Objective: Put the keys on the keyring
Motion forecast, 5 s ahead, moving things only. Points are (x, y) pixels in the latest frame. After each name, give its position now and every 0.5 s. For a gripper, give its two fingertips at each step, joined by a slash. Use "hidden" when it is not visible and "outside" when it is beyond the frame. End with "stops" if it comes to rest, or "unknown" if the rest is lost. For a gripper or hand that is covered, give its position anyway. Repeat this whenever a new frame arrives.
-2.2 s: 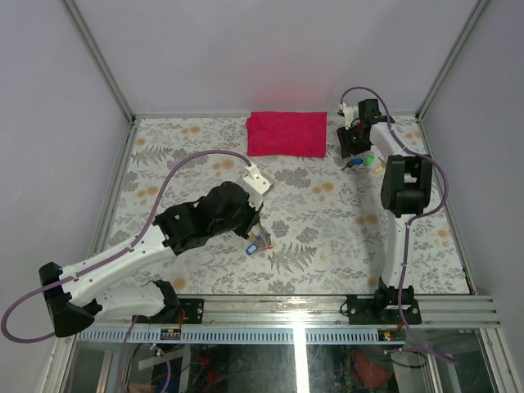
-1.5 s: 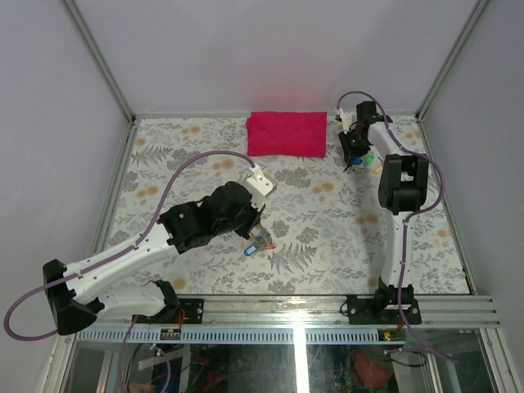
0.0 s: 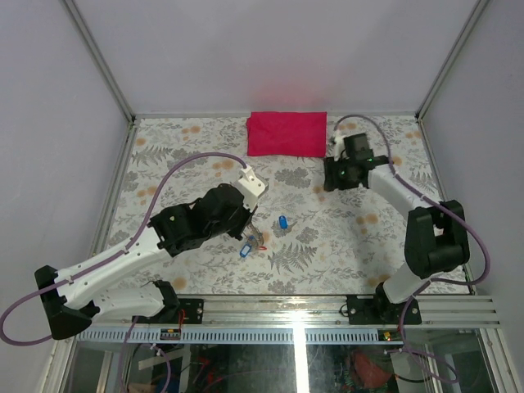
key with yellow tag: hidden (379, 168) (379, 168) (379, 168) (376, 173) (361, 186) (307, 218) (298, 226) stops
robot's right gripper: (325, 189)/(339, 187) (383, 155)/(398, 160) (382, 156)/(394, 159) (382, 164)/(390, 166) (386, 164)/(386, 164) (367, 184)/(367, 184) (321, 200)/(331, 199) (358, 160)/(372, 163) (365, 154)/(375, 157) (367, 160)/(369, 161) (367, 162)/(367, 162)

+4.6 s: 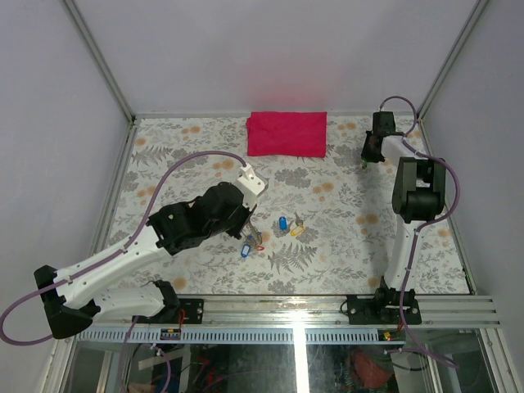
large keyring with tagged keys: (252, 238) (252, 239) (251, 239) (251, 239) (251, 240) (255, 241) (260, 244) (263, 249) (264, 253) (264, 255) (264, 258)
key with green tag: (367, 162) (364, 164) (361, 167) (349, 180) (333, 199) (310, 225) (310, 225) (310, 225) hidden hidden hidden
robot's left gripper: (248, 218)/(248, 218) (248, 218)/(248, 218) (247, 219)/(247, 219) (247, 220)/(248, 220) (247, 221)/(247, 221) (253, 224)/(254, 224) (258, 227)/(258, 227) (264, 237)/(264, 238) (262, 240)/(262, 241) (263, 245)/(263, 246) (264, 246)/(264, 247)
robot's right gripper: (367, 160)/(368, 160) (367, 163)/(368, 163) (362, 164)/(369, 165) (361, 166)/(361, 166) (334, 198)/(334, 198) (321, 208)/(330, 205) (308, 215)/(313, 205) (278, 241)/(277, 229) (279, 241)/(279, 230) (267, 250)/(266, 239) (263, 250)/(262, 245)

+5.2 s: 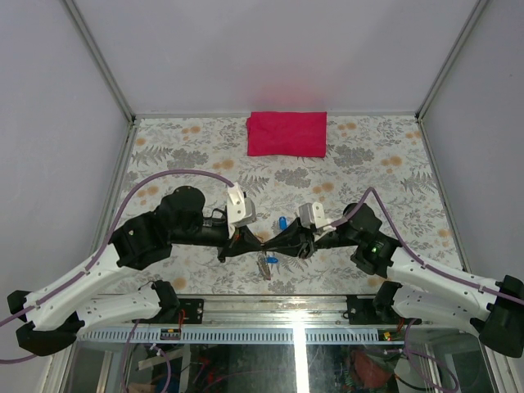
large keyring with tagged keys: (264, 260) (267, 258) (271, 256) (270, 251) (267, 245) (269, 244) (270, 245) (271, 251) stops
robot's left gripper: (263, 248)/(263, 248) (260, 240)/(262, 249) (250, 225)/(253, 239) (255, 222)/(258, 235) (263, 222)/(265, 236) (269, 227)/(269, 231) (271, 231)/(271, 232) (272, 234)/(272, 234) (272, 238)/(272, 239) (272, 240)/(272, 241) (271, 236)/(271, 241)
robot's right gripper: (262, 248)/(262, 246) (261, 246)/(261, 246) (270, 241)/(270, 241) (271, 237)/(271, 237) (270, 229)/(270, 229) (270, 229)/(270, 229) (272, 231)/(272, 229) (277, 238)/(277, 228) (275, 238)/(275, 233) (274, 241)/(274, 238) (274, 240)/(274, 240)

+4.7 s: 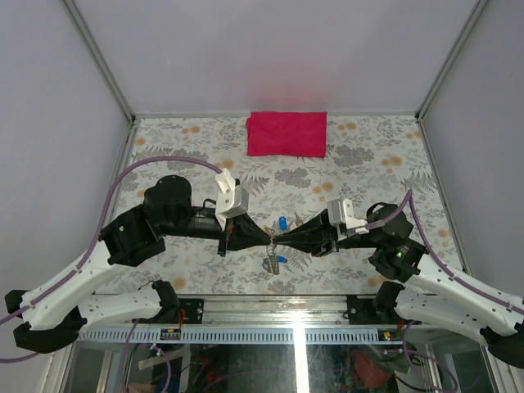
large keyring with tagged keys: (273, 252) (273, 254) (305, 252) (320, 250) (325, 248) (330, 247) (322, 249) (317, 247) (321, 247) (316, 251) (314, 249)
robot's left gripper: (272, 241)/(272, 241) (265, 227)/(267, 239) (261, 225)/(271, 238) (266, 230)/(280, 236) (275, 230)/(289, 234) (272, 234)/(282, 231) (277, 234)/(284, 231) (279, 231)/(285, 228) (280, 229)/(283, 227) (279, 228)/(279, 227) (274, 222)/(274, 222)
robot's right gripper: (274, 240)/(274, 240) (280, 240)/(280, 240) (301, 237)/(301, 237) (326, 236)/(326, 236) (335, 233)/(335, 233) (330, 231)/(330, 231) (328, 231)/(328, 231) (325, 232)/(325, 232) (323, 232)/(323, 232) stops

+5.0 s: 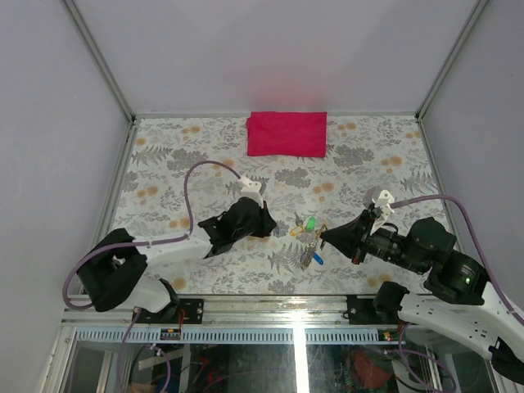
large keyring with tagged keys: (314, 249) (317, 248) (304, 248) (288, 248) (271, 247) (274, 246) (266, 244) (273, 247) (282, 244) (275, 245) (267, 249)
key with blue tag: (277, 230) (276, 229) (270, 223) (265, 215) (264, 222) (263, 227) (264, 228) (270, 218) (270, 212) (261, 222) (262, 230)
robot's left gripper: (274, 222)/(274, 222) (273, 223)/(273, 224) (268, 214)/(268, 214) (262, 203)/(262, 204) (263, 217)/(263, 217) (261, 222)/(261, 223) (262, 223)/(262, 223) (268, 208)/(268, 208) (270, 203)/(270, 204) (258, 215)/(259, 215) (261, 223)/(261, 224)
robot's right gripper: (320, 234)/(320, 234) (320, 233)/(320, 233) (307, 237)/(307, 237) (290, 235)/(290, 235) (275, 233)/(275, 233) (271, 229)/(271, 229) (270, 227)/(270, 227) (277, 228)/(277, 228) (283, 228)/(283, 228) (275, 229)/(275, 229) (272, 229)/(272, 229)

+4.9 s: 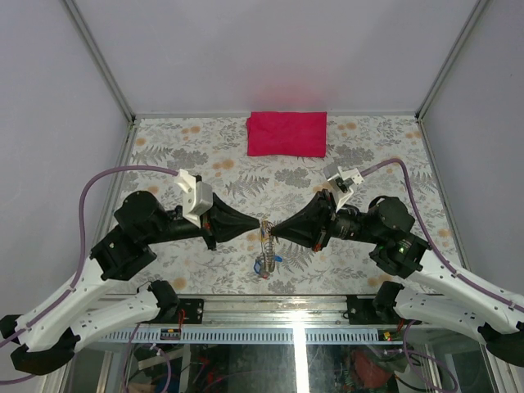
large keyring with tagged keys: (266, 250) (271, 246) (273, 242) (269, 245) (271, 243) (276, 240) (280, 235) (280, 239) (280, 242) (279, 242) (284, 238)
key with blue tag: (262, 230) (264, 231) (264, 231) (265, 233) (267, 234) (270, 234) (278, 225) (279, 228) stops
robot's left gripper: (260, 222)/(261, 223) (262, 226)/(262, 226) (263, 227)/(263, 227) (263, 228)/(263, 228) (265, 229)/(265, 230) (268, 229)/(268, 229) (268, 225)/(268, 231) (263, 214)/(264, 235) (271, 212)/(271, 230) (276, 214)/(276, 225) (280, 216)/(280, 223)
robot's right gripper: (272, 229)/(272, 229) (272, 228)/(272, 228) (272, 226)/(272, 226) (273, 225)/(273, 225) (276, 223)/(276, 223) (276, 220)/(276, 220) (281, 216)/(281, 216) (285, 217)/(285, 217) (287, 221)/(287, 221) stops

